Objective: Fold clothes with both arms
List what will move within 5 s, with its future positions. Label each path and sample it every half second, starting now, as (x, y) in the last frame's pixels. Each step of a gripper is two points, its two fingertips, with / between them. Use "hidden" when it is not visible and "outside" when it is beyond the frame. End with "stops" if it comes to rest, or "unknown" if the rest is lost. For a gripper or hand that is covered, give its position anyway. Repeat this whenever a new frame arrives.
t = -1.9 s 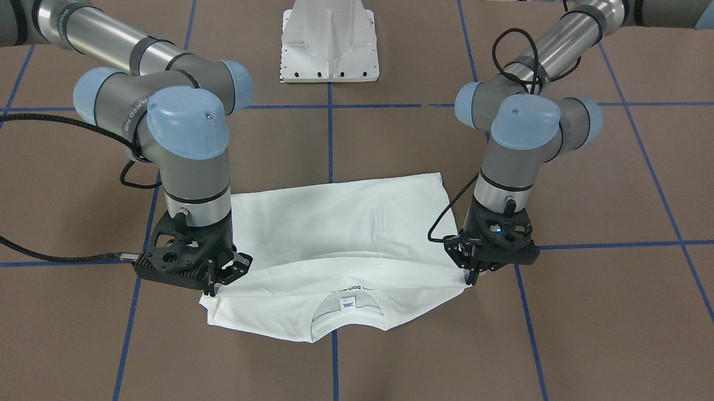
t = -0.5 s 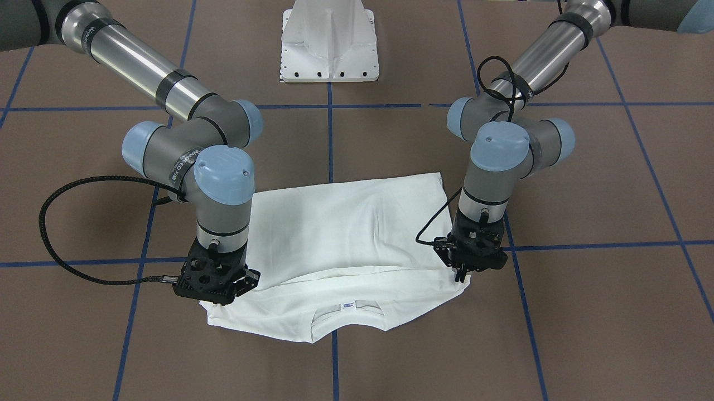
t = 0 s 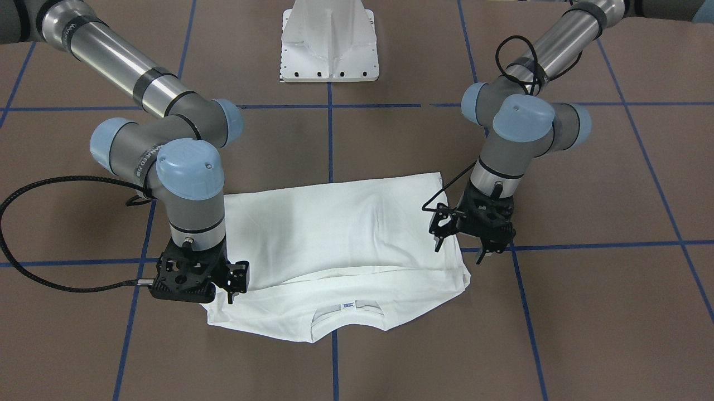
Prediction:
white T-shirt: (338, 254) (338, 254) (338, 254) (338, 254) (338, 254) (338, 254) (357, 259) (389, 267) (427, 293) (434, 299) (434, 300)
robot's left gripper: (473, 262)/(440, 252) (473, 206)/(436, 192) (460, 188)/(425, 176) (456, 185)/(421, 174) (450, 183)/(418, 172) (434, 181)/(431, 180) (440, 184)/(439, 183) (516, 245)/(514, 245) (561, 346)/(560, 345) (565, 365)/(542, 360) (581, 340)/(531, 325)
robot's right gripper: (229, 301)/(191, 297) (224, 288)/(175, 285) (224, 288)/(175, 285) (224, 288)/(176, 285) (225, 287)/(177, 285) (226, 287)/(178, 284) (227, 287)/(179, 284) (228, 286)/(180, 283) (233, 285)/(185, 282) (254, 281)/(208, 276) (309, 294)/(267, 282)

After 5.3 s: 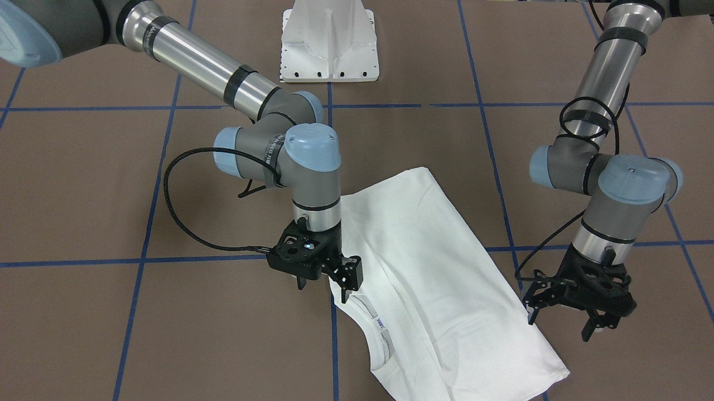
white T-shirt: (434, 300) (434, 300) (434, 300) (435, 300) (436, 300) (413, 291) (370, 275) (361, 273) (353, 271) (347, 270) (347, 270)
robot's right gripper: (340, 300)/(301, 288) (359, 301)/(322, 290) (354, 301)/(324, 292) (350, 299)/(326, 292) (341, 296)/(336, 295) (327, 269)/(326, 268) (274, 219)/(272, 219) (283, 210)/(259, 205) (329, 239)/(287, 230) (324, 245)/(284, 238) (309, 239)/(271, 232)

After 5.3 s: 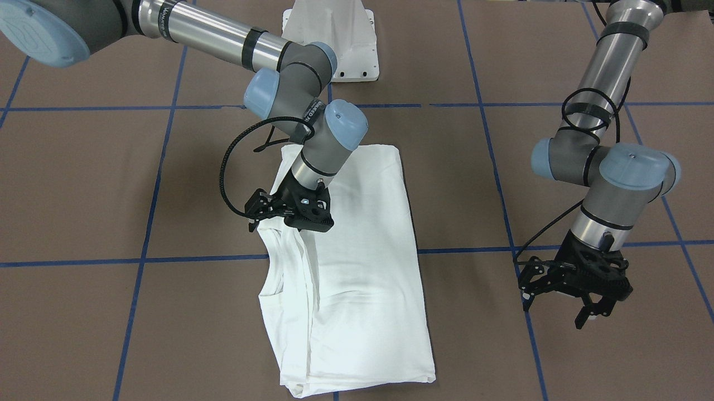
robot's left gripper: (575, 325)/(526, 309) (575, 323)/(527, 307) (575, 317)/(528, 301) (575, 317)/(528, 300) (575, 316)/(528, 300) (575, 315)/(528, 299) (576, 314)/(528, 297) (577, 304)/(530, 287) stops
robot's right gripper: (289, 236)/(250, 230) (219, 228)/(177, 224) (252, 207)/(208, 205) (319, 186)/(281, 182) (326, 180)/(294, 178) (322, 176)/(300, 177) (323, 172)/(303, 173) (315, 174)/(307, 174) (295, 168)/(294, 168) (261, 150)/(259, 150) (275, 147)/(245, 144)

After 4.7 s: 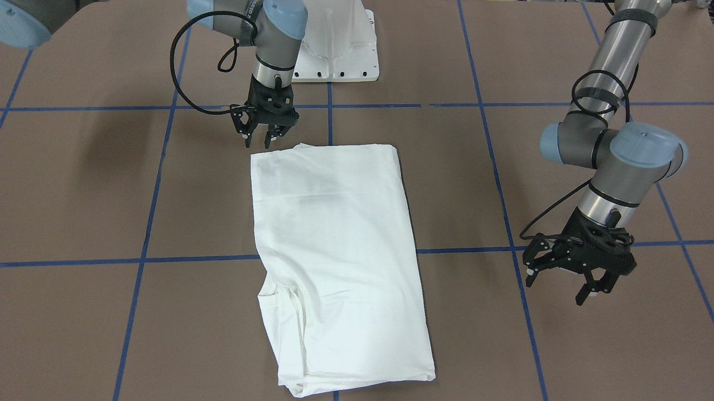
robot's left gripper: (575, 302)/(529, 285) (574, 301)/(528, 285) (571, 300)/(526, 284) (569, 297)/(522, 280) (572, 287)/(525, 268) (572, 285)/(526, 266) (574, 282)/(528, 264) (568, 278)/(524, 259) (561, 275)/(519, 256) (558, 277)/(518, 259) (555, 276)/(515, 259)
robot's right gripper: (263, 147)/(251, 146) (279, 157)/(240, 154) (288, 218)/(244, 214) (294, 285)/(249, 281) (295, 300)/(250, 297) (265, 312)/(218, 311) (268, 316)/(220, 311) (323, 312)/(276, 308) (342, 314)/(296, 311) (330, 314)/(285, 317) (306, 316)/(261, 322)

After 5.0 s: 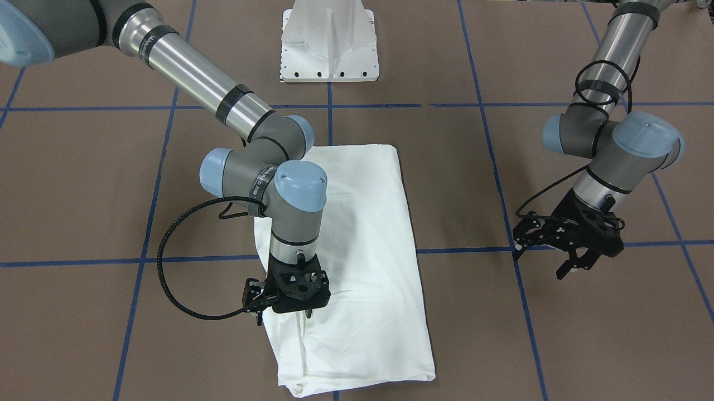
robot's left gripper: (555, 276)/(515, 259) (555, 276)/(515, 259) (555, 276)/(514, 258) (554, 275)/(513, 258) (536, 257)/(497, 238) (495, 188)/(462, 167) (439, 144)/(406, 129) (410, 149)/(376, 140) (410, 156)/(377, 148) (402, 162)/(377, 157) (398, 163)/(379, 159)
robot's right gripper: (306, 316)/(261, 322) (300, 313)/(257, 319) (280, 312)/(236, 319) (206, 318)/(156, 330) (209, 283)/(158, 296) (224, 183)/(180, 189) (251, 134)/(213, 135) stops

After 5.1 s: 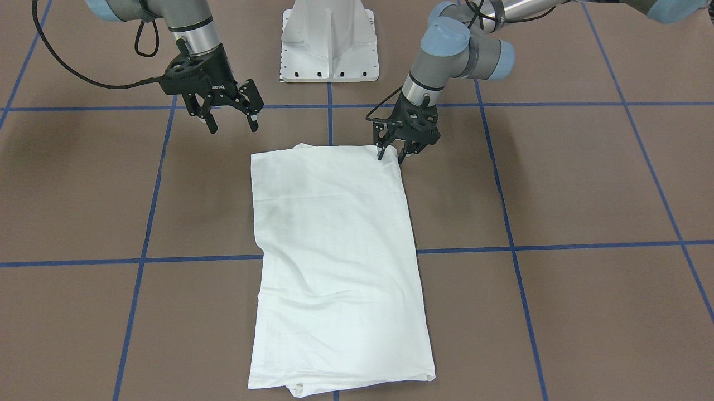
robot's right gripper: (255, 131)/(217, 133) (255, 132)/(217, 133) (254, 134)/(217, 135) (268, 137)/(236, 133) (284, 156)/(261, 145) (290, 162)/(269, 148) (297, 166)/(276, 152) (295, 165)/(281, 155) (294, 162)/(283, 155) (298, 160)/(278, 145) (304, 159)/(284, 145)

